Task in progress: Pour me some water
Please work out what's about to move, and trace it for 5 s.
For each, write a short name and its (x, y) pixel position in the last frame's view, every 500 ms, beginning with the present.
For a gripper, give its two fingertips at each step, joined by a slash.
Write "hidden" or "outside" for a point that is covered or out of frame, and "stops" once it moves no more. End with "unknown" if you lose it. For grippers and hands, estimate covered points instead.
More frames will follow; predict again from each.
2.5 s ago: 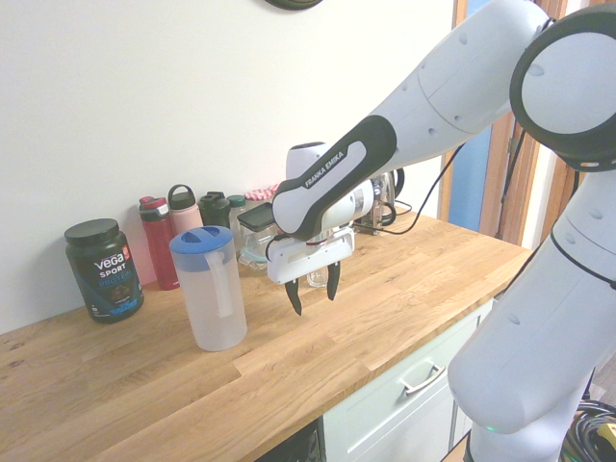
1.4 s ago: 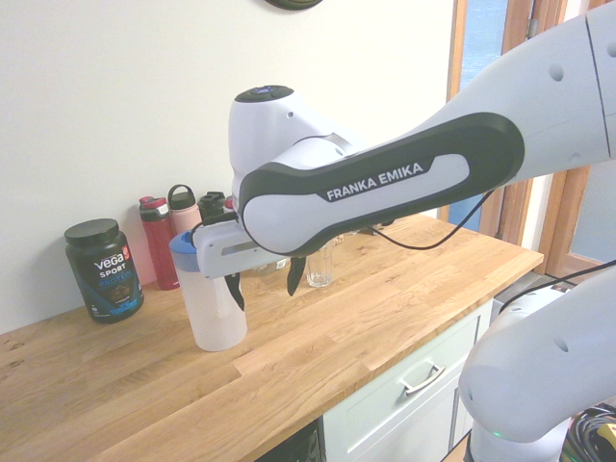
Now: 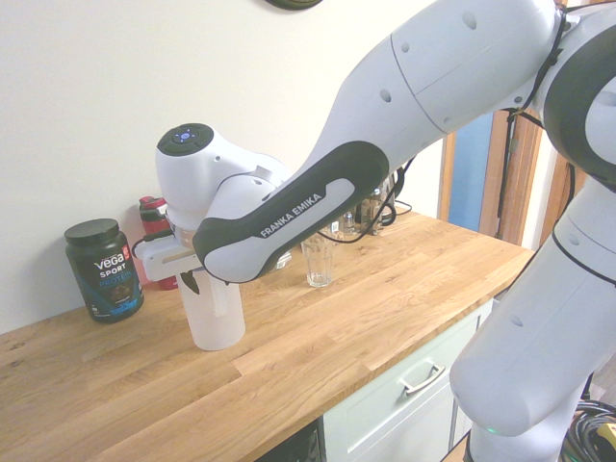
translucent pitcher with blue lid: (208, 287) (207, 284) (221, 280) (261, 269) (336, 257) (398, 237) (404, 218) (371, 218) stops
gripper: (224, 276)/(196, 285) (219, 276)/(204, 280) (231, 271)/(227, 272) (282, 248)/(279, 250) (361, 229)/(360, 230) (440, 213)/(440, 215) (418, 195)/(418, 196) (372, 193)/(372, 194) stops

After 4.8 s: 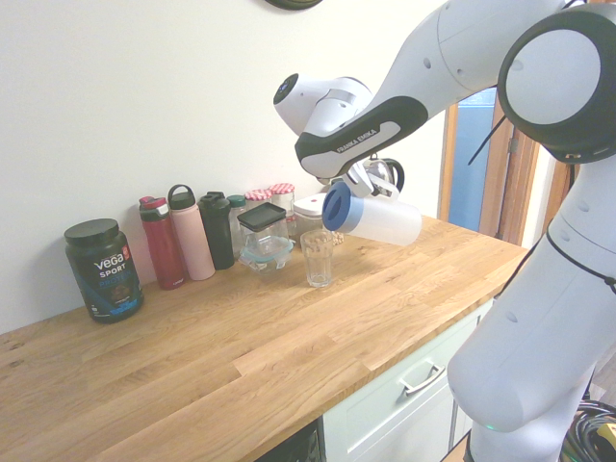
translucent pitcher with blue lid: (372, 216) (374, 215) (386, 205) (401, 215) (396, 230) (380, 216) (339, 227) (283, 258) (227, 270) (214, 281) (212, 284)
gripper: (369, 189)/(369, 191) (368, 192)/(369, 194) (398, 173)/(398, 175) (412, 194)/(411, 195) (411, 214)/(409, 215) (396, 214)/(393, 215) (356, 214)/(353, 215) (295, 249)/(291, 250) (231, 256)/(227, 258) (218, 274)/(215, 275) (215, 275)/(212, 276)

